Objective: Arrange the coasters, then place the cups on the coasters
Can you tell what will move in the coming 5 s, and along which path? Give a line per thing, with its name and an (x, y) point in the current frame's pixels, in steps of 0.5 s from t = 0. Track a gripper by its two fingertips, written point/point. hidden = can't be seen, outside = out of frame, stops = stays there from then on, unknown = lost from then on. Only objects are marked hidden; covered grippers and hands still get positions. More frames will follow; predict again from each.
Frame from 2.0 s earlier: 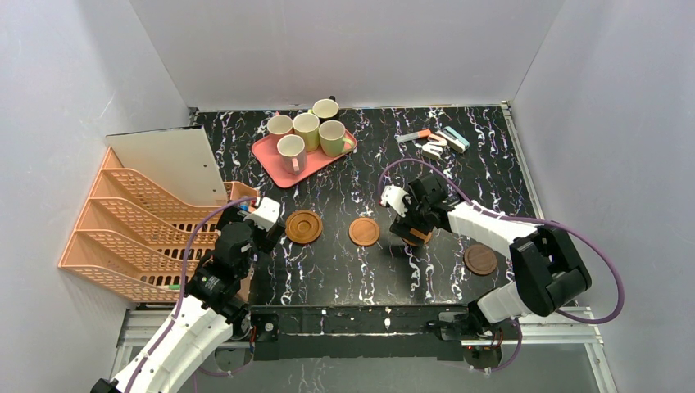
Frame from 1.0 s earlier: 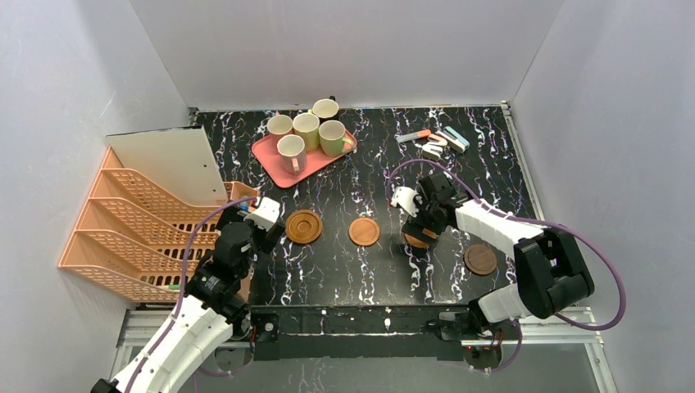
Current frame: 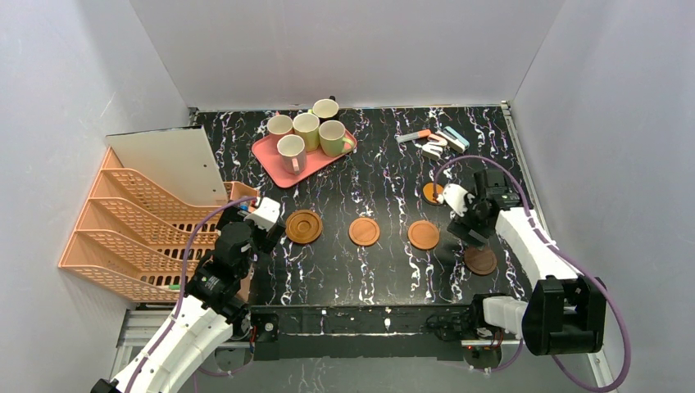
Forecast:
dark brown wooden coaster: (480, 259) (476, 247) (471, 231) (467, 227) (467, 227) (467, 227) (467, 227) hidden hidden hidden hidden
robot's right gripper: (474, 243)/(490, 217) (478, 257)/(492, 232) (472, 223)/(490, 201) (473, 217)/(493, 195) (478, 226)/(496, 203) (473, 229)/(491, 206) (429, 228)/(443, 202) (378, 229)/(387, 202) (369, 221)/(379, 194) (363, 217)/(374, 191) (355, 213)/(367, 187)

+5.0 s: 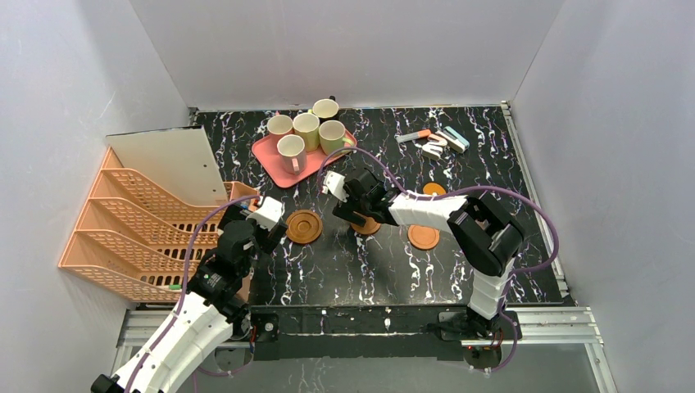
light wooden coaster: (424, 235) (424, 235) (423, 233) (421, 230) (421, 226) (422, 222) stops
robot's left gripper: (238, 210)/(269, 225) (238, 210)/(269, 225) (238, 210)/(270, 225) (249, 214)/(276, 234) (264, 202)/(286, 225) (271, 196)/(293, 219) (274, 196)/(297, 219) (278, 199)/(302, 221) stops
robot's right gripper: (355, 213)/(367, 187) (364, 204)/(378, 177) (421, 218)/(438, 193) (422, 228)/(437, 203) (416, 211)/(433, 188) (424, 207)/(442, 185) (456, 197)/(480, 176) (467, 223)/(489, 204) (471, 209)/(496, 191) (479, 208)/(504, 192) (465, 196)/(490, 181)

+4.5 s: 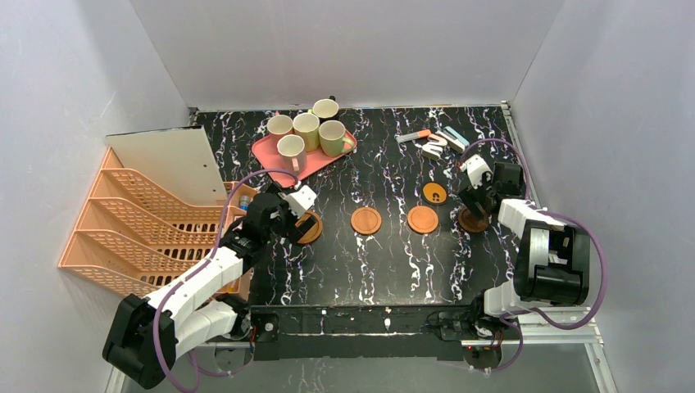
small orange coaster with black mark: (434, 193) (434, 193) (434, 193) (434, 193) (445, 188) (463, 181) (466, 180) (468, 180) (470, 181) (481, 186) (503, 198)
robot's right gripper: (479, 208)/(504, 192) (463, 192)/(488, 176) (420, 185)/(441, 170) (421, 196)/(442, 184) (436, 190)/(458, 180) (460, 188)/(478, 182) (459, 180)/(482, 173) (450, 176)/(472, 170) (455, 179)/(475, 171) (466, 182)/(481, 176) (492, 195)/(508, 190)

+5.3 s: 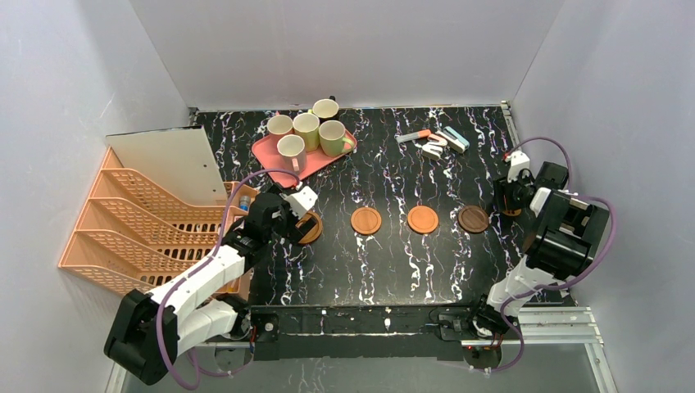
robot's left gripper: (280, 200)/(303, 223) (280, 200)/(303, 223) (283, 199)/(305, 222) (319, 184)/(336, 211) (299, 205)/(313, 235) (295, 215)/(309, 243) (293, 212)/(307, 238) (286, 209)/(301, 233) (308, 187)/(325, 214) (342, 196)/(353, 224) (347, 189)/(360, 218)
robot's right gripper: (493, 203)/(510, 198) (496, 209)/(514, 204) (491, 221)/(518, 214) (451, 181)/(477, 168) (428, 189)/(453, 174) stops

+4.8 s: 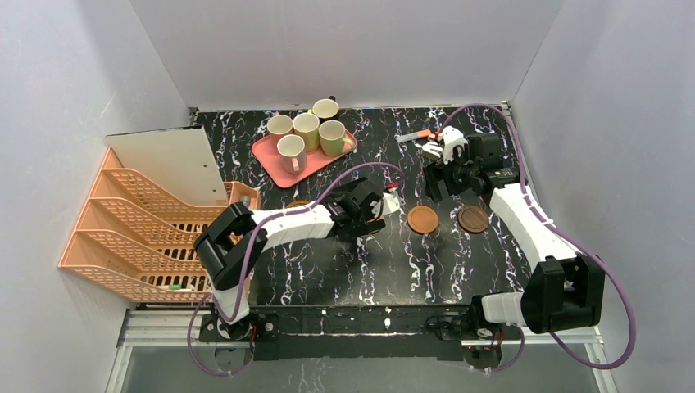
light wooden coaster: (422, 219) (422, 219) (422, 219) (422, 219) (422, 219) (422, 219) (419, 219) (409, 219) (402, 219) stops
robot's left gripper: (345, 192)/(356, 221) (349, 190)/(361, 218) (338, 187)/(352, 214) (328, 185)/(343, 212) (328, 182)/(344, 208) (287, 171)/(312, 194) (251, 200)/(279, 216) stops
robot's right gripper: (425, 191)/(450, 178) (426, 192)/(450, 178) (426, 192)/(451, 178) (426, 192)/(450, 178) (422, 203)/(444, 187) (421, 217)/(441, 199) (412, 219)/(430, 198) (395, 217)/(411, 196) (388, 219)/(405, 198) (393, 215)/(411, 193) (465, 201)/(492, 187)

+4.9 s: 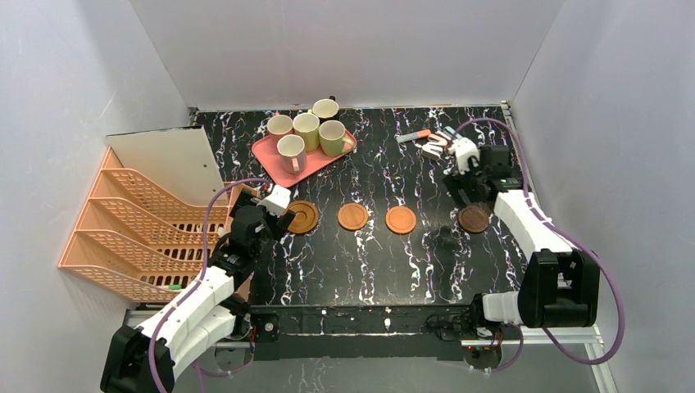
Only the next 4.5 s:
dark brown wooden coaster: (472, 219) (472, 219) (472, 219) (469, 221) (462, 223) (453, 227) (451, 226) stops
robot's right gripper: (457, 198)/(483, 182) (483, 217)/(511, 204) (478, 215)/(504, 202) (466, 215)/(491, 201) (448, 223)/(469, 206) (440, 224)/(460, 207) (437, 220)/(458, 202) (442, 215)/(464, 197) (446, 209)/(470, 192) (479, 203)/(507, 190)

